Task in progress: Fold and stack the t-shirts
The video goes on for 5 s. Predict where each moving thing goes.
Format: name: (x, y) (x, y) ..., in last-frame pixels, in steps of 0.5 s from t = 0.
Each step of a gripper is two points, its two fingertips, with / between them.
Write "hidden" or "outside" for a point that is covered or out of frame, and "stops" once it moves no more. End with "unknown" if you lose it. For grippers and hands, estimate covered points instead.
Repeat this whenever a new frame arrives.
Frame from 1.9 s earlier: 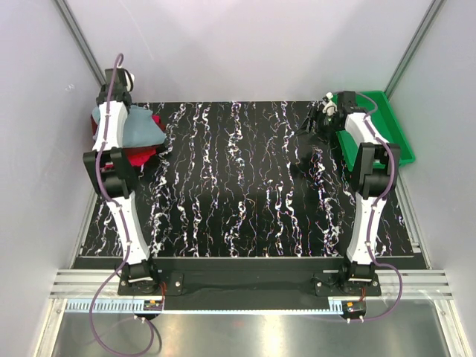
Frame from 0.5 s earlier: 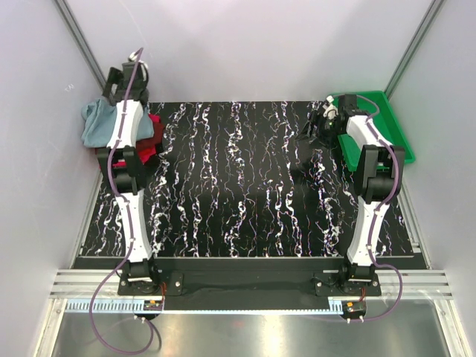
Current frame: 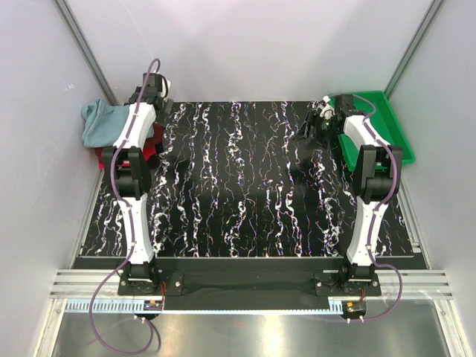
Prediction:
blue-grey t-shirt: (115, 124) (115, 124) (115, 124) (120, 125) (123, 126) stops
robot's left gripper: (137, 116)/(157, 123) (141, 124)/(153, 128) (148, 131)/(148, 131) (151, 132)/(151, 132) (152, 129)/(163, 133) (121, 115)/(135, 119) (114, 124)/(127, 127) (104, 119)/(118, 122) (113, 103)/(129, 105) (143, 126)/(156, 128) (174, 124)/(187, 126)
robot's right gripper: (293, 141)/(304, 147) (292, 133)/(303, 140) (291, 134)/(301, 141) (291, 134)/(301, 141) (291, 134)/(301, 141) (291, 134)/(301, 142) (291, 139)/(301, 146) (291, 139)/(301, 146) (286, 141)/(296, 147) (282, 142)/(293, 148) (281, 142)/(292, 149)

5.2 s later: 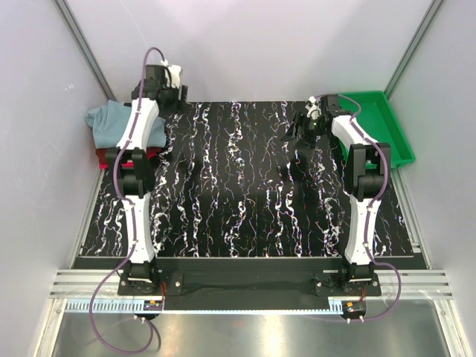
robot's left gripper: (169, 109)/(184, 111) (112, 103)/(128, 105) (101, 106)/(113, 108) (92, 116)/(104, 116) (103, 110)/(113, 110) (108, 117)/(113, 117) (109, 114)/(109, 114) (100, 111)/(100, 111) (92, 111)/(92, 111) (92, 114)/(94, 114) (92, 113)/(113, 111)
robot's right gripper: (281, 142)/(292, 148) (282, 139)/(293, 145) (283, 142)/(294, 148) (282, 143)/(294, 149) (279, 146)/(293, 150) (273, 152)/(288, 153) stops

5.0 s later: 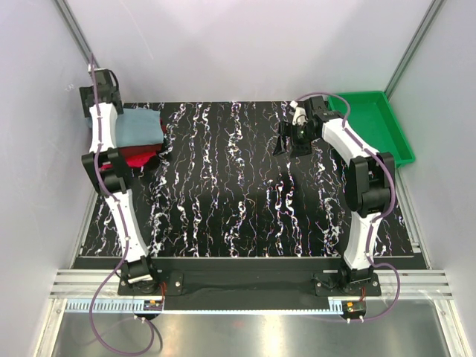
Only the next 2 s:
robot's left gripper: (90, 114)/(111, 112) (137, 84)/(163, 84) (155, 112)/(179, 114) (171, 102)/(195, 107) (177, 93)/(201, 98)
robot's right gripper: (274, 155)/(290, 156) (283, 140)/(304, 139) (315, 100)/(339, 102) (321, 95)/(346, 98) (322, 102)/(347, 104)

